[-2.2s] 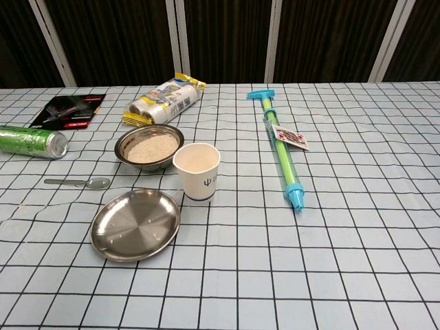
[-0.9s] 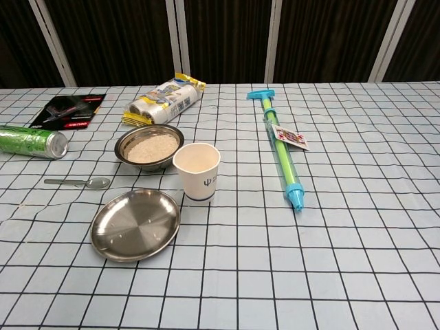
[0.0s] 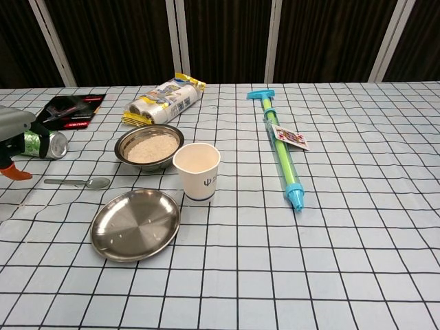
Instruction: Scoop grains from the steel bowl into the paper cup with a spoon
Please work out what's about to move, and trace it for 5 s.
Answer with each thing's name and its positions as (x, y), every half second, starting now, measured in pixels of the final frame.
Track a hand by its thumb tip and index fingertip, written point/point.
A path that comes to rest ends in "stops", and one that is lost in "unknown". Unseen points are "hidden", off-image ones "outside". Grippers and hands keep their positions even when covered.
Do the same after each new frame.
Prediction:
clear gray plastic spoon: (80, 183) (80, 183) (80, 183) (80, 183) (77, 175) (81, 145) (99, 118) (123, 118) (130, 127) (138, 132) (144, 141)
gray robot hand with orange thumb: (31, 177)/(43, 157) (47, 183)/(54, 170) (54, 184)/(59, 174) (58, 186)/(62, 179) (56, 177)/(59, 171) (59, 145)/(63, 139) (80, 112)/(84, 106) (105, 103)/(110, 98) (114, 107)/(120, 103) (125, 113)/(132, 111) (129, 129)/(135, 124)

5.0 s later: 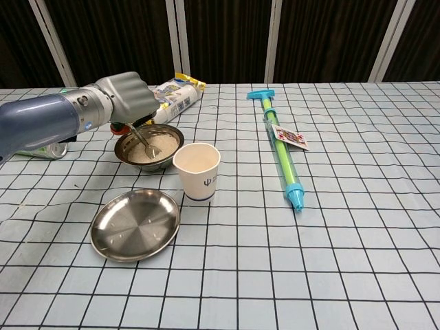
clear gray plastic spoon: (144, 141) (132, 143) (114, 137) (110, 127) (124, 118) (158, 117) (181, 135) (181, 133) (188, 130) (195, 128) (195, 131)
gray robot hand with orange thumb: (129, 129)/(135, 124) (115, 134)/(119, 130) (93, 129)/(97, 124) (88, 122)/(93, 116) (102, 111)/(107, 105) (136, 107)/(141, 101) (161, 122)/(166, 117) (165, 113)/(172, 108) (177, 103)/(185, 99) (192, 101)/(200, 100) (194, 104)/(202, 104)

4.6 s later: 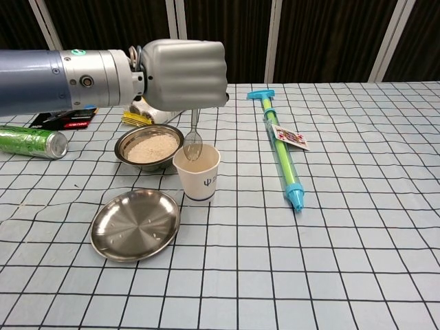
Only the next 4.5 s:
clear gray plastic spoon: (195, 128) (195, 132) (195, 135) (189, 136) (184, 131) (170, 115) (130, 145) (97, 200) (104, 208) (104, 210)
gray robot hand with orange thumb: (192, 101)/(200, 100) (195, 105)/(203, 105) (196, 108)/(204, 109) (189, 109)/(198, 109) (182, 103)/(190, 103) (161, 89)/(169, 86) (110, 131)/(116, 124) (72, 194)/(78, 186) (77, 207)/(83, 193) (81, 192)/(91, 168)

